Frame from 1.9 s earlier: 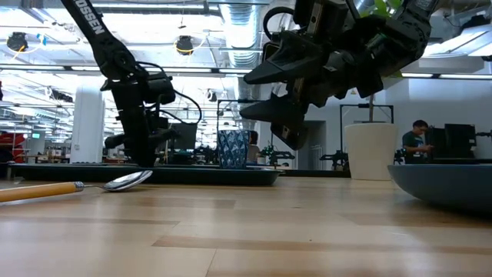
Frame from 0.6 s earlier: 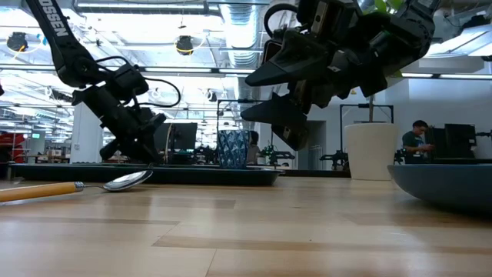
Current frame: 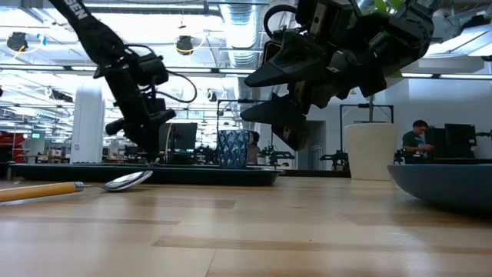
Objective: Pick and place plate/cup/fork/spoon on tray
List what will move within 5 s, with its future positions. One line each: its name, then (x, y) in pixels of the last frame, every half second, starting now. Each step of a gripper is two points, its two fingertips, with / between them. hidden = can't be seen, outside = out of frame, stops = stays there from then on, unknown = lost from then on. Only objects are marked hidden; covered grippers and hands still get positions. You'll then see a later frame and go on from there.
fork with pink handle: (148, 165) (148, 165) hidden (151, 160) (141, 158) (137, 165) stops
robot's left gripper: (153, 154)/(157, 154) (155, 158)/(159, 158) (150, 168)/(152, 168) (171, 165)/(171, 165) (154, 155)/(154, 155) (145, 169)/(145, 169) (137, 174)/(146, 171) (130, 160)/(141, 157) (103, 165)/(104, 165) (98, 166)/(98, 166) (91, 171)/(91, 171)

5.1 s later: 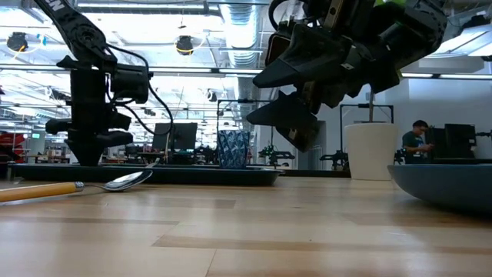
dark tray: (146, 174) (155, 175) (165, 175) (163, 175) (158, 175) (154, 175) (149, 174) stops
blue patterned cup: (233, 149) (236, 149) (240, 149) (242, 149) (243, 149) (240, 149) (236, 149) stops
robot's left gripper: (90, 174)/(90, 174) (93, 177)/(93, 177) (99, 163)/(99, 163) (83, 176)/(83, 176) (92, 171)/(92, 171) (98, 173)/(98, 173) (102, 170)/(102, 170) (84, 156)/(84, 156) (80, 156)/(80, 156) (84, 165)/(85, 165) (77, 169)/(77, 169)
robot's right gripper: (255, 87)/(249, 123) (253, 88)/(248, 123) (230, 98)/(233, 125) (201, 85)/(207, 96) (189, 121)/(193, 126) (189, 168)/(195, 169) (184, 180)/(190, 180) (181, 177)/(187, 177) stops

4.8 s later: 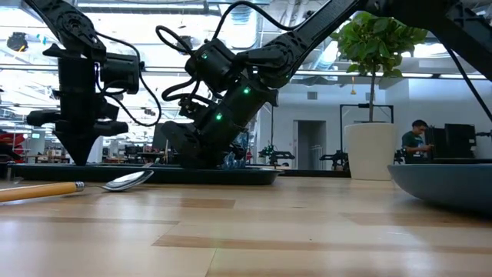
spoon with wooden handle: (72, 187) (72, 187) (72, 187) (72, 187) (72, 187) (72, 187) (69, 189) (65, 193) (63, 194) (62, 194) (65, 187)
robot's left gripper: (80, 166)/(80, 166) (71, 177)/(71, 177) (82, 177)/(82, 177) (100, 176)/(100, 176) (98, 159)/(98, 159) (144, 111)/(145, 109) (157, 154)/(158, 143) (150, 190)/(150, 184) (131, 165)/(132, 151) (119, 171)/(121, 162) (118, 191)/(120, 185)
robot's right gripper: (181, 177)/(185, 177) (181, 176)/(185, 176) (181, 176)/(185, 176) (181, 176)/(185, 176) (180, 168)/(185, 168) (221, 103)/(223, 108) (340, 73)/(336, 83) (356, 87)/(353, 97) (353, 85)/(351, 95) stops

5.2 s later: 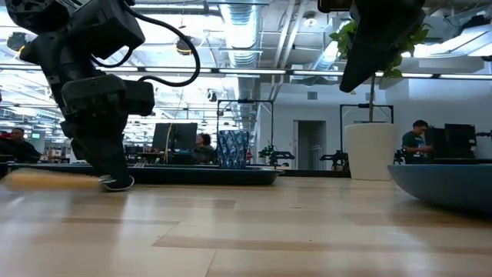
spoon with wooden handle: (68, 182) (58, 192) (97, 163) (133, 137) (113, 138) (102, 139) (104, 147) (105, 154) (102, 157) (104, 160) hidden
robot's left gripper: (118, 189)/(119, 185) (122, 179)/(122, 178) (148, 125)/(148, 125) (157, 106)/(157, 106) (118, 126)/(118, 126) (112, 131)/(112, 131) (130, 138)/(130, 138) (131, 139)/(131, 139) (123, 149)/(123, 149) (125, 150)/(126, 150) (126, 155)/(127, 154)
robot's right gripper: (346, 85)/(344, 94) (344, 85)/(343, 94) (342, 85)/(341, 94) (343, 86)/(341, 94) (339, 90)/(339, 97) (339, 96)/(338, 101) (343, 118)/(344, 121) stops

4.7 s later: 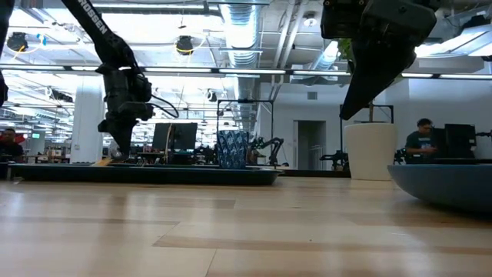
blue plate: (465, 187) (465, 187) (465, 187) (465, 187) (465, 187) (465, 187) (465, 187) (444, 186) (402, 153) (352, 113) (292, 83)
robot's left gripper: (125, 150)/(126, 150) (125, 153)/(127, 153) (143, 120)/(144, 120) (152, 104)/(153, 101) (181, 48)/(181, 40) (229, 61)/(233, 37) (329, 74)/(340, 39) (326, 92)/(339, 59) (282, 93)/(292, 64) (222, 45)/(230, 32) (210, 41)/(214, 21)
robot's right gripper: (341, 118)/(342, 120) (341, 118)/(342, 120) (337, 119)/(340, 122) (384, 143)/(384, 139) outside outside outside outside (476, 139)/(476, 139) (400, 105)/(400, 105) (349, 77)/(349, 78)

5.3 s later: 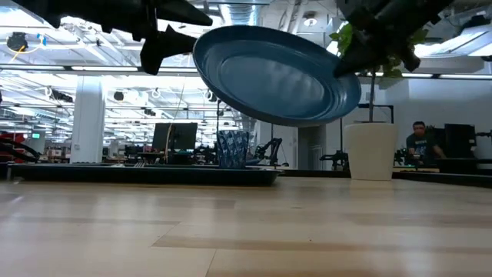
blue plate: (277, 75) (263, 68) (254, 70) (246, 76) (236, 90) (225, 111) (216, 136) (215, 148) (212, 153) (212, 156) (211, 159)
robot's left gripper: (210, 45)/(213, 25) (206, 63)/(210, 51) (203, 70)/(203, 69) (200, 81)/(200, 81) (189, 96)/(190, 96) (182, 117)/(182, 117) (172, 139)/(173, 139) (170, 150)/(170, 150) (166, 153)/(167, 153) (163, 156)/(170, 150) (162, 157)/(176, 145)
robot's right gripper: (334, 70)/(334, 70) (323, 60)/(323, 60) (320, 60)/(323, 62) (321, 46)/(336, 57) (341, 43)/(356, 53) (347, 46)/(362, 57) (349, 48)/(363, 58) stops

